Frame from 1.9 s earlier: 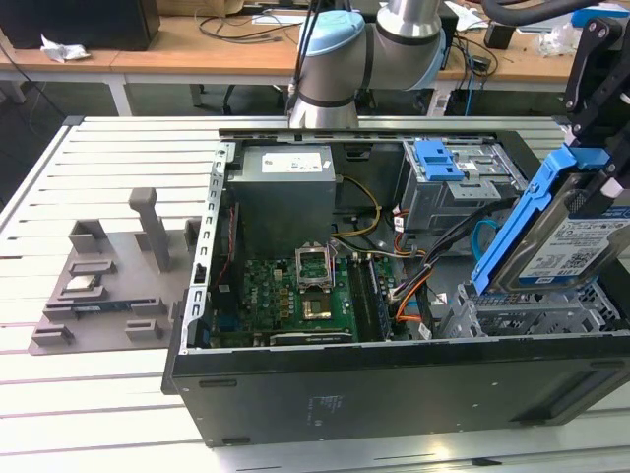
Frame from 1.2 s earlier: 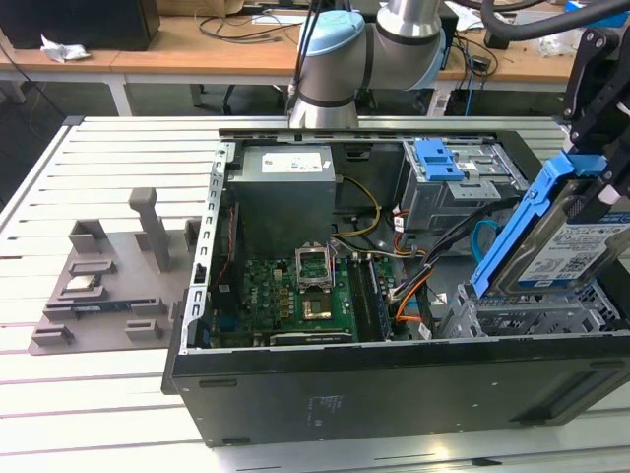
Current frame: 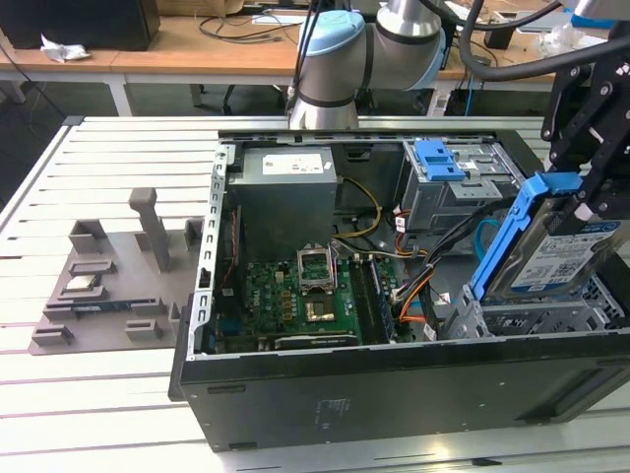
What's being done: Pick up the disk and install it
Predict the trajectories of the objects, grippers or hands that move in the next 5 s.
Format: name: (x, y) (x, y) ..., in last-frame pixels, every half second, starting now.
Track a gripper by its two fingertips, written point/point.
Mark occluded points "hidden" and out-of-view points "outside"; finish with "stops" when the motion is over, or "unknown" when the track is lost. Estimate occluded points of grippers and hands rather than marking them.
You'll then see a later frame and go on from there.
hard disk in blue caddy: (545, 241) (545, 242) (531, 269) (508, 313) stops
gripper: (543, 202)/(559, 228) (540, 201)/(556, 226) (541, 206)/(557, 232) (521, 238)/(534, 263) (513, 240)/(532, 277) (513, 246)/(528, 277) (515, 257)/(521, 270) (515, 267)/(516, 268) (514, 269)/(515, 270) (522, 263)/(522, 263) (526, 260)/(526, 261)

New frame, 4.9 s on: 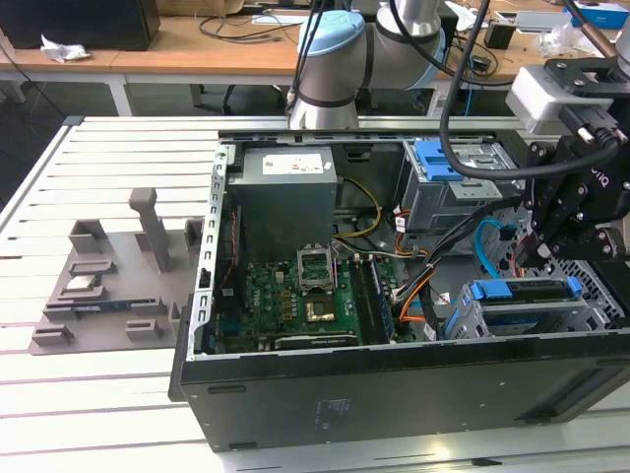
gripper: (526, 260)/(526, 261) (526, 260)/(526, 260) (526, 260)/(526, 260) (526, 259)/(527, 261) (522, 249)/(534, 271) (529, 247)/(541, 270) (537, 244)/(549, 266) (547, 240)/(560, 262) (557, 235)/(570, 256) (564, 231)/(577, 252) (560, 221)/(573, 241)

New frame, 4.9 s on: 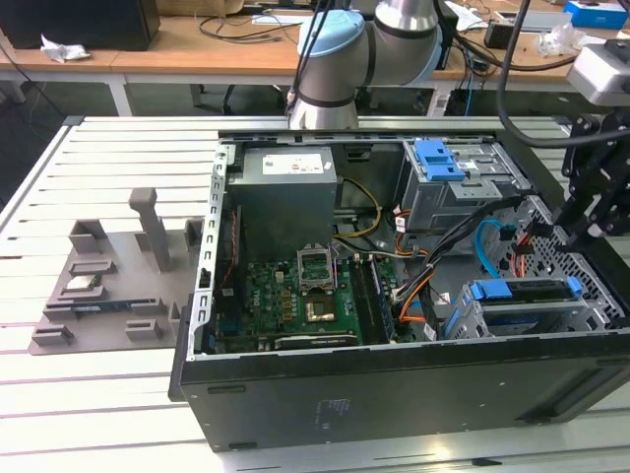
gripper: (562, 224)/(575, 244) (558, 218)/(570, 237) (556, 216)/(569, 235) (553, 211)/(565, 230) (549, 207)/(561, 225) (546, 204)/(558, 221) (542, 211)/(554, 228) (538, 217)/(550, 234) (535, 222)/(546, 240) (535, 222)/(546, 239) (538, 228)/(541, 233)

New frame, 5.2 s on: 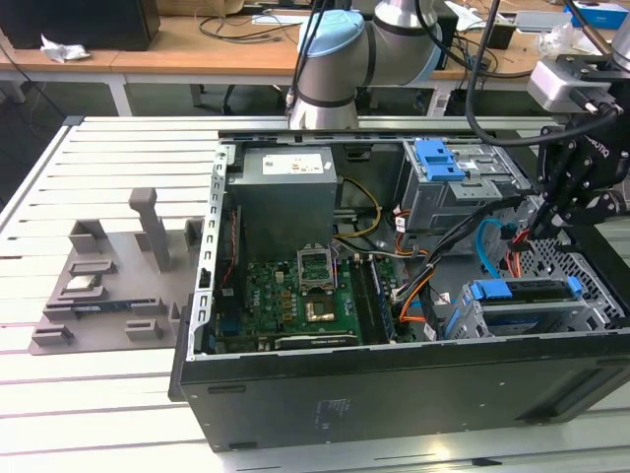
black power connector with red and orange wires: (541, 232) (542, 235) (544, 240) (546, 245) (548, 250) (550, 254) (552, 259) (554, 263) (553, 268) (552, 273) (550, 278)
gripper: (538, 228)/(541, 233) (538, 231)/(541, 236) (539, 238)/(542, 243) (540, 241)/(543, 246) (541, 242)/(544, 248) (542, 246)/(545, 252) (545, 252)/(548, 258) (549, 258)/(552, 264) (553, 267)/(557, 272) (549, 271)/(552, 276) (546, 273)/(550, 278)

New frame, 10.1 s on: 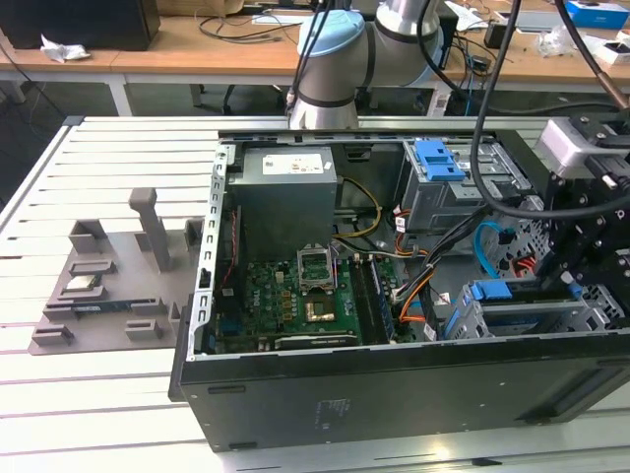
gripper: (543, 275)/(550, 287) (556, 257)/(563, 269) (567, 251)/(568, 252) (568, 251)/(568, 251) (566, 249)/(570, 254) (552, 239)/(563, 255) (525, 231)/(534, 246) (506, 232)/(515, 247) (502, 234)/(510, 250) (502, 235)/(510, 249) (506, 241)/(506, 242)

